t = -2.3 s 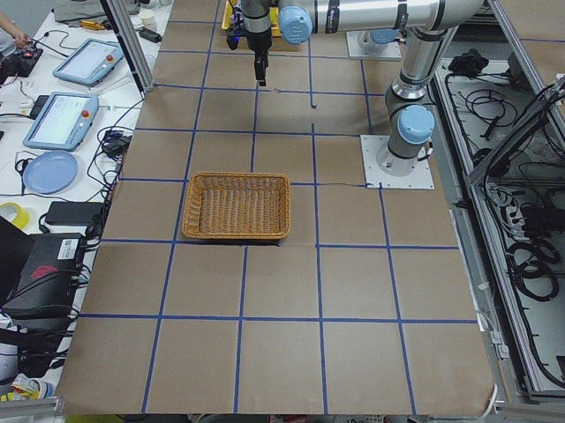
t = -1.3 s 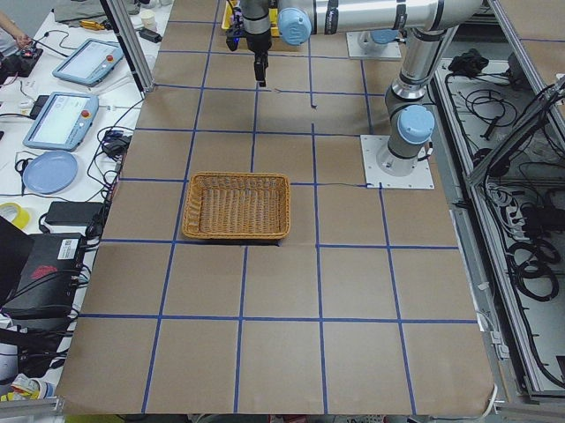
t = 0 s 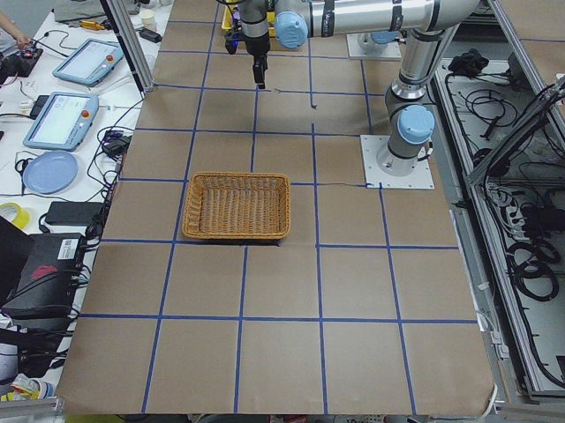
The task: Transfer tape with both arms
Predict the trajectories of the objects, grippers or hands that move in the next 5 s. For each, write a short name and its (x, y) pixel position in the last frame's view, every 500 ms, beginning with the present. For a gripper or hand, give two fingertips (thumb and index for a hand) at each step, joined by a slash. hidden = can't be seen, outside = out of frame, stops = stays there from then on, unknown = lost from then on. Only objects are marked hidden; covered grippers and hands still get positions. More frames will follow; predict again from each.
robot's right gripper: outside outside outside outside outside (262, 8)/outside (263, 16)/(267, 7) (264, 17)/(266, 11) (262, 8)/(263, 6) outside (256, 14)/(257, 11)

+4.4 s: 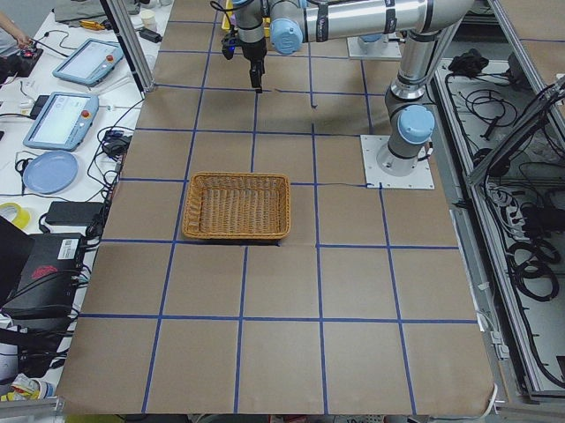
yellow tape roll: hidden hidden (267, 42) (270, 55) (275, 73) (281, 91) (282, 98) stops
robot's left gripper: (260, 93)/(262, 75) (259, 93)/(261, 75) (257, 91)/(259, 73) (258, 92)/(260, 74) (258, 93)/(260, 75) (258, 94)/(260, 76) (259, 94)/(261, 76) (260, 89)/(261, 70) (265, 83)/(266, 64) (269, 101)/(270, 84) (276, 106)/(277, 90)
robot's right gripper: outside (256, 8)/(257, 5) (259, 38)/(260, 35) (269, 68)/(270, 66) (276, 89)/(277, 87) (280, 98)/(282, 96) (273, 91)/(279, 83) (258, 63)/(267, 53) (256, 29)/(264, 19) (260, 16)/(267, 6) (265, 13)/(272, 1)

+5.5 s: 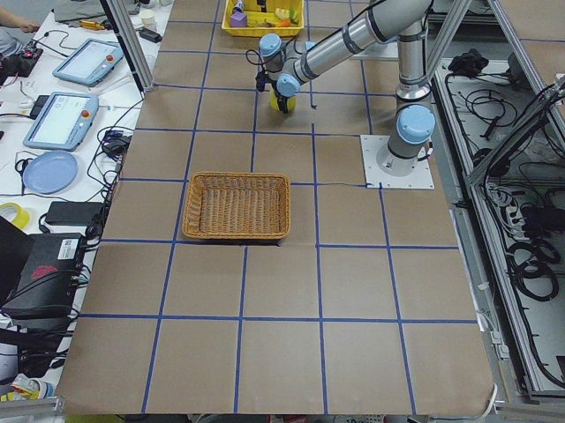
yellow tape roll: (282, 98) (282, 95) (277, 100) (273, 105) (268, 119) (263, 151) (261, 177) (257, 197) (245, 205) stops
human hand: (38, 26)/(36, 31) (34, 33)/(32, 39) (33, 36)/(30, 41) (33, 38)/(30, 42) (33, 39)/(29, 43) outside outside outside outside outside (33, 37)/(29, 42)
robot's left gripper: (286, 112)/(288, 97) (281, 105)/(282, 94) (280, 99)/(280, 95) (276, 103)/(277, 99) (264, 125)/(265, 121) (257, 161)/(258, 156) (263, 194)/(264, 189) (253, 210)/(254, 205) (242, 216)/(244, 211) (236, 214)/(240, 200) (231, 183)/(236, 160)
robot's right gripper: (265, 12)/outside (265, 11)/outside (264, 11)/outside (265, 11)/outside (265, 12)/outside (264, 11)/outside (264, 8)/outside (266, 4)/outside stops

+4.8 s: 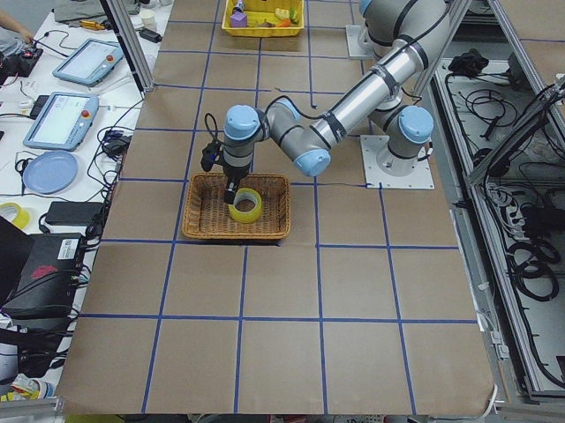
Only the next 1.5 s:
robot's left gripper: (231, 201)/(237, 179) (236, 144)/(238, 122) (253, 97)/(255, 77) (259, 84)/(260, 65)

